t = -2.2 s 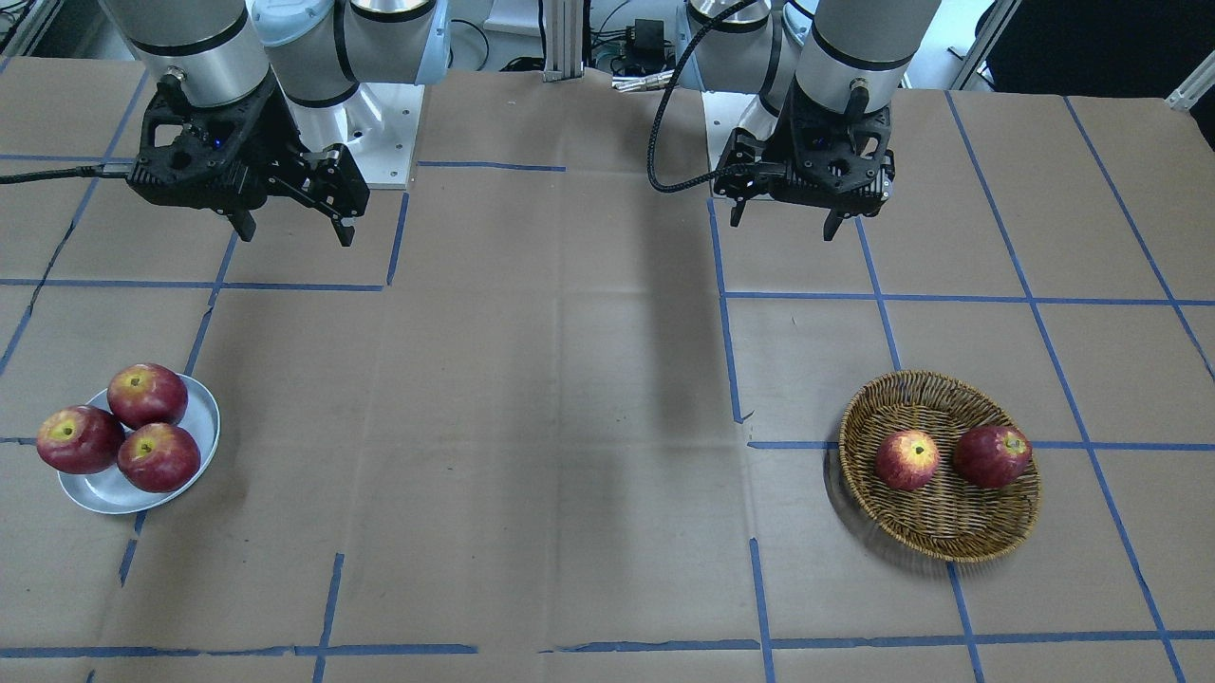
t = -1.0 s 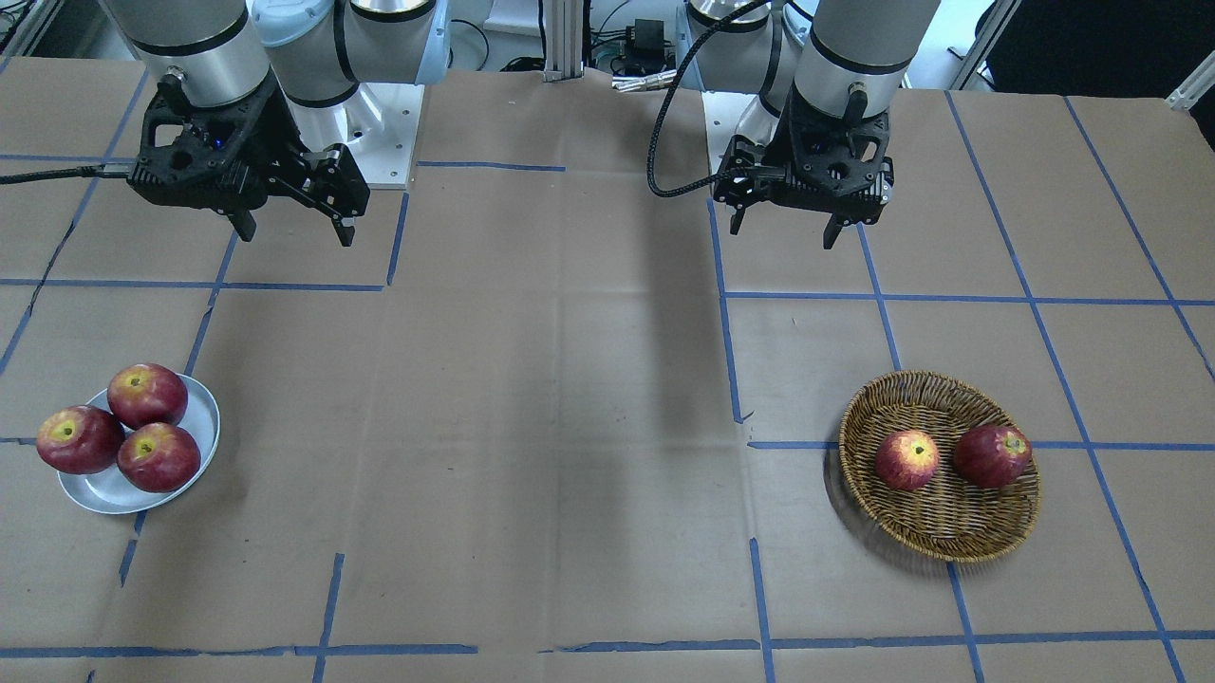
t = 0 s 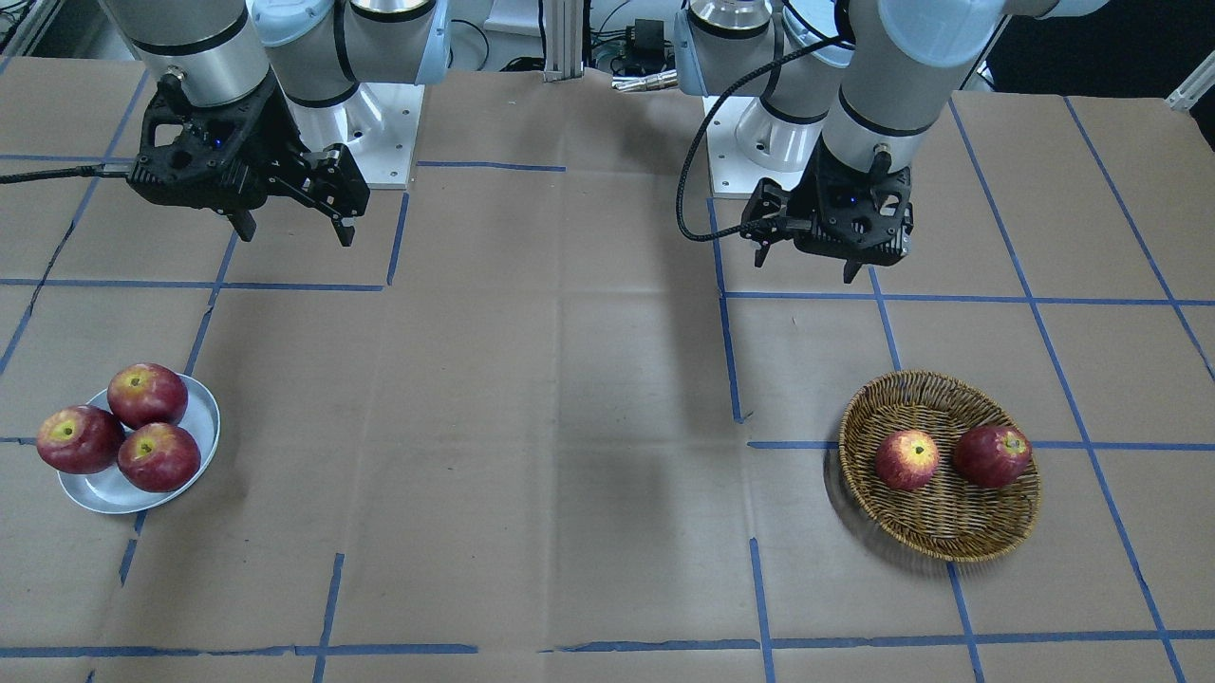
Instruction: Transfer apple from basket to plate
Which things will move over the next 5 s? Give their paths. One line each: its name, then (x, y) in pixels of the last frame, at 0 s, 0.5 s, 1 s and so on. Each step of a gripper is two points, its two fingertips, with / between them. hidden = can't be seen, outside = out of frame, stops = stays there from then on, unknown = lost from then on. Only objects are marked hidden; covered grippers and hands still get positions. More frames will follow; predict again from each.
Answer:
red-yellow apple: (907, 459) (907, 459) (907, 459) (907, 459) (907, 459) (909, 460) (911, 462) (826, 455) (704, 443) (581, 431) (563, 438)
robot's left gripper: (843, 281)/(763, 266) (897, 371)/(821, 348) (945, 440)/(874, 414) (945, 467)/(877, 440) (935, 472)/(871, 446) (925, 473)/(876, 454) (927, 475)/(886, 460) (848, 444)/(803, 434) (697, 423)/(653, 417) (600, 432)/(559, 427) (574, 447)/(533, 441)

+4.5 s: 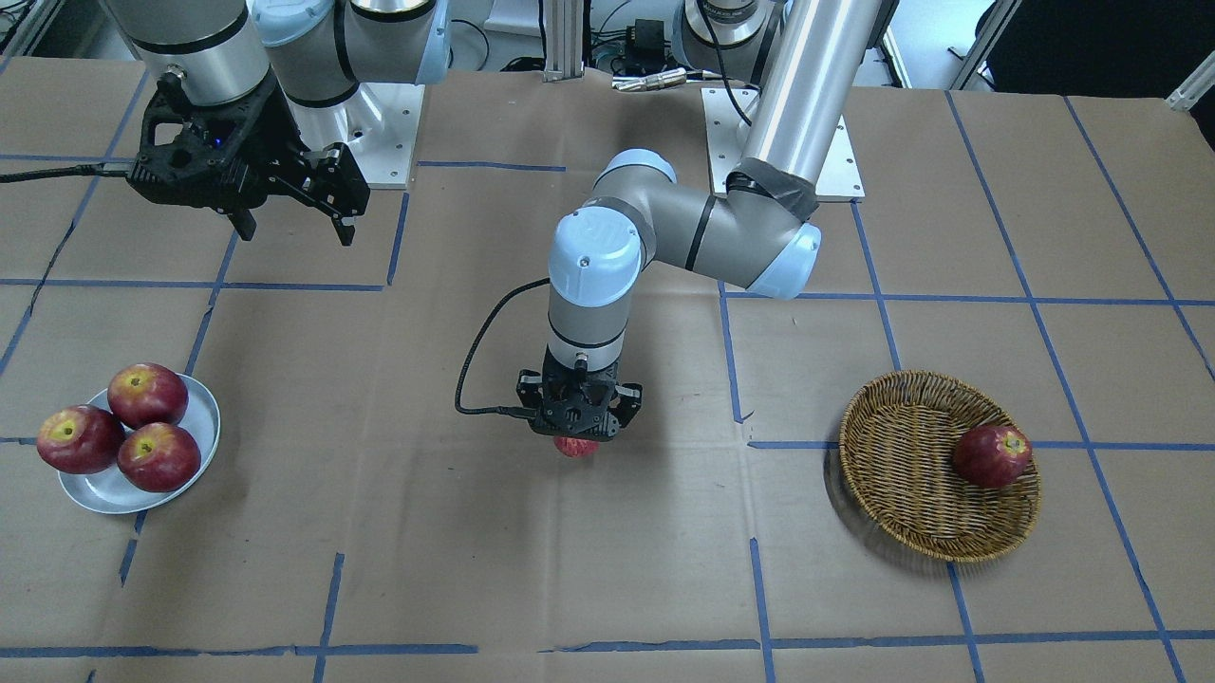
red-yellow apple: (575, 431) (562, 439) (551, 446) (553, 447) (554, 448) (554, 448) (554, 448) (554, 448) (554, 448) hidden hidden
robot's left gripper: (598, 433)/(558, 427) (573, 448)/(532, 442) (572, 449)/(532, 443) (575, 449)/(531, 443) (587, 443)/(520, 432) (628, 393)/(553, 380) (779, 303)/(695, 289) (841, 210)/(755, 198) (852, 205)/(766, 194) stops
robot's right gripper: (345, 239)/(255, 234) (345, 239)/(255, 234) (345, 239)/(255, 234) (345, 239)/(255, 234) (345, 239)/(255, 234) (345, 239)/(255, 234) (345, 241)/(254, 236) (359, 272)/(269, 265) (479, 335)/(391, 327) (572, 414)/(495, 404) (589, 452)/(518, 443)

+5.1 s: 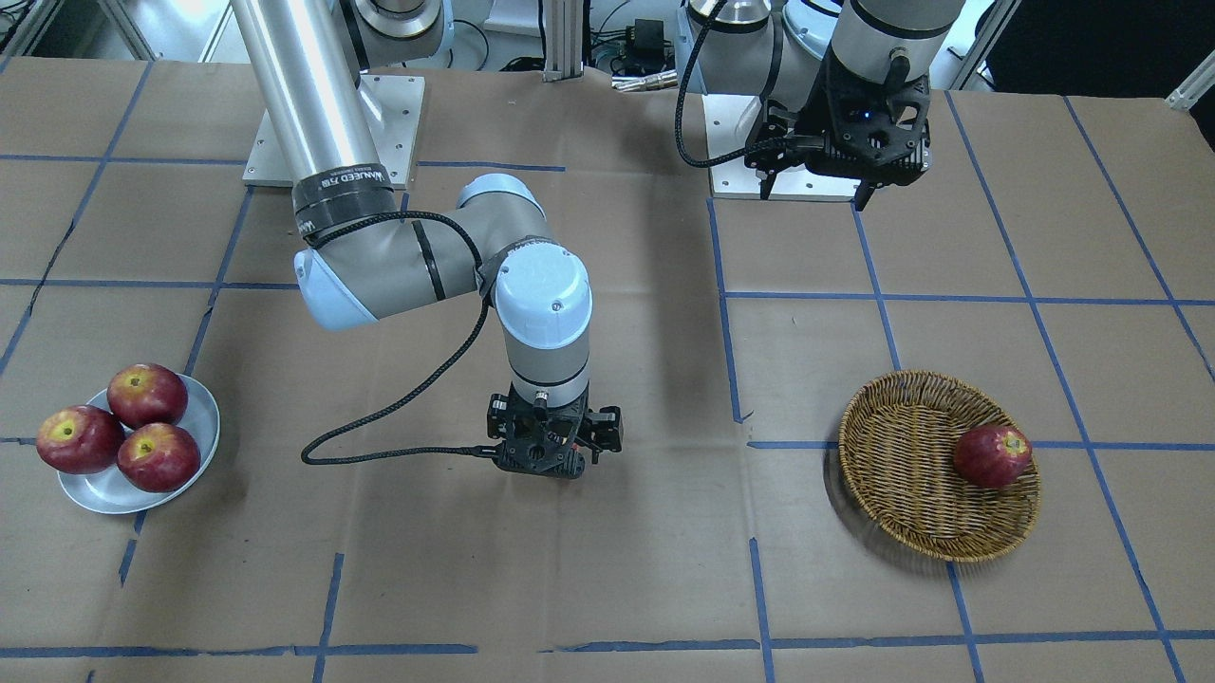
red-yellow apple: hidden hidden (541, 447) (372, 434) (203, 421) (147, 418) (106, 416) (84, 415) (91, 415) stops
robot's right gripper: (590, 453)/(520, 445) (584, 450)/(521, 442) (570, 453)/(527, 447) (479, 442)/(432, 435) (244, 424)/(194, 417) (127, 409)/(78, 404) (117, 418)/(69, 413) (130, 420)/(82, 416) (119, 427)/(40, 421) (120, 396)/(29, 393) (250, 305)/(155, 303)

